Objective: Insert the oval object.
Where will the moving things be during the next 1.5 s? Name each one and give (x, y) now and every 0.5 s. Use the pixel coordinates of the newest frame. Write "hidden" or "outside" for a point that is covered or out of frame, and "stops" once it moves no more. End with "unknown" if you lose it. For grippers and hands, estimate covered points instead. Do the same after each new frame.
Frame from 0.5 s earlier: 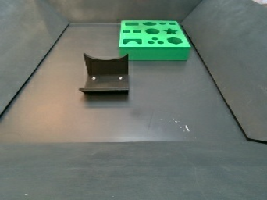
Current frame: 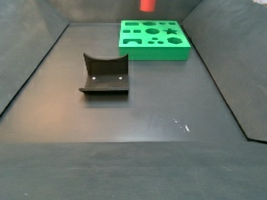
red oval peg: (148, 5) (152, 10) (151, 12) (150, 13)

